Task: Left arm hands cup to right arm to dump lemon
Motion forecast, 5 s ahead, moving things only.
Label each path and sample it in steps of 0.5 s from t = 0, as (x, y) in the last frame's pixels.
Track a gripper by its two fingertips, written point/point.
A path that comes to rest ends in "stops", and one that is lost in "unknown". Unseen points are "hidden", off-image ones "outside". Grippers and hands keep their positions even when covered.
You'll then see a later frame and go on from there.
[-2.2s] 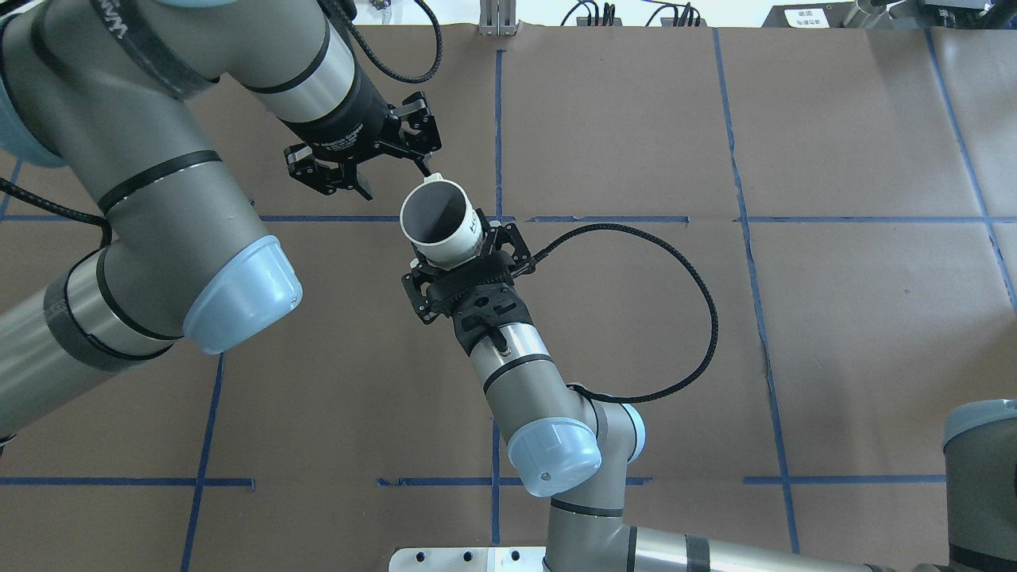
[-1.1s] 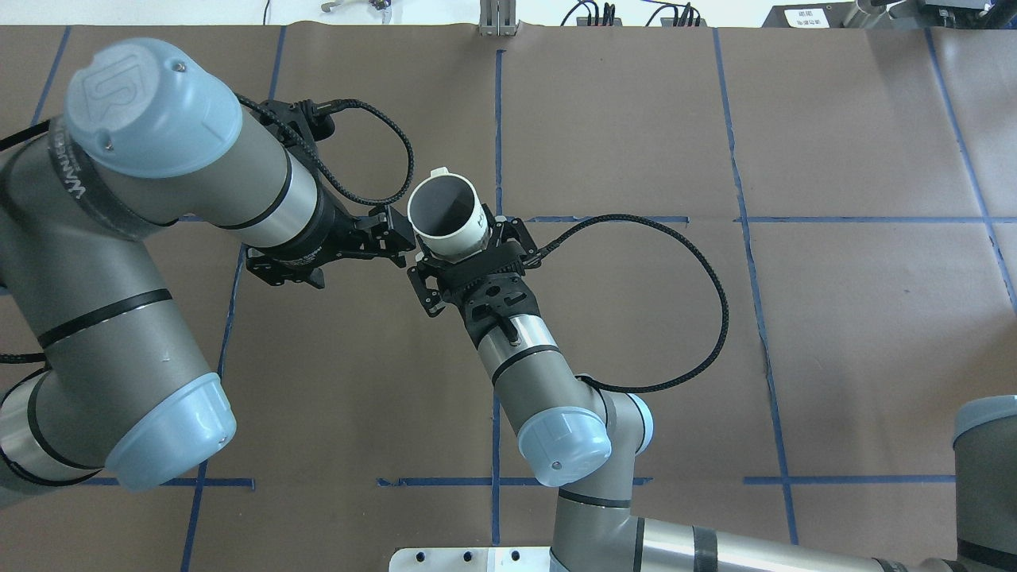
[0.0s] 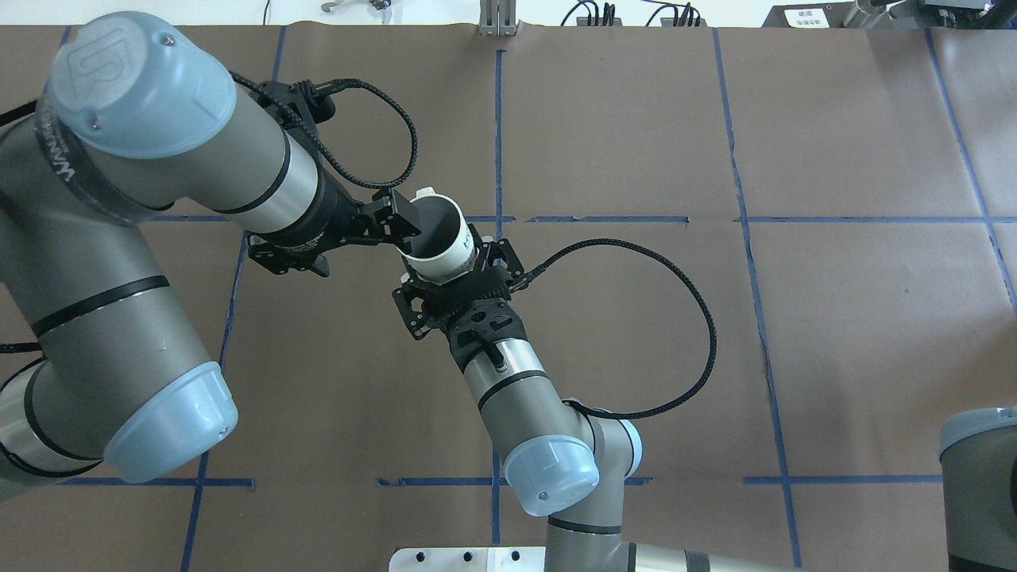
white mug: (435, 237) (430, 241) (425, 243) (423, 243) (423, 243) (423, 243) (422, 240) (387, 202) (325, 136) (245, 168) (162, 216)
robot's left gripper: (329, 267)/(403, 247) (331, 264)/(406, 243) (344, 258)/(417, 237) (352, 256)/(415, 237) (376, 249)/(394, 244) (379, 248)/(392, 244) (382, 244)/(385, 243) (365, 211)/(368, 210) (290, 127)/(292, 127) (185, 131)/(188, 131) (81, 189)/(84, 189)
robot's right gripper: (407, 256)/(465, 229) (407, 261)/(465, 234) (396, 260)/(455, 233) (395, 260)/(454, 233) (396, 261)/(455, 234) (394, 261)/(453, 232) (395, 265)/(459, 233) (397, 268)/(461, 235) (390, 275)/(455, 242) (404, 208)/(470, 181) (475, 126)/(539, 110)

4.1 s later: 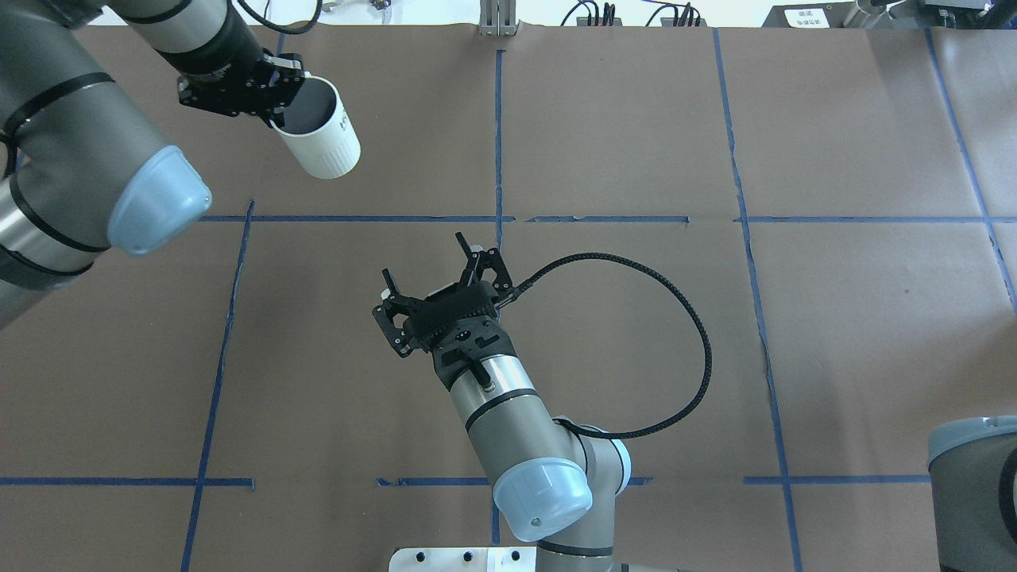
white mug: (316, 127) (233, 175) (150, 223) (68, 271) (70, 273) (81, 272) stops
robot's left gripper: (276, 123)/(278, 122) (172, 136)/(174, 136) (69, 200)/(71, 200) (12, 263)/(15, 263) (29, 259)/(31, 259) (29, 257)/(36, 257) outside/(23, 246) outside outside stops
robot's right gripper: (389, 269)/(455, 236) (410, 196)/(476, 170) (487, 119)/(550, 104) (585, 75)/(648, 64) (699, 56)/(760, 43) (790, 96)/(848, 79) (821, 122)/(876, 102) (897, 132)/(953, 111) (1015, 190)/outside outside outside

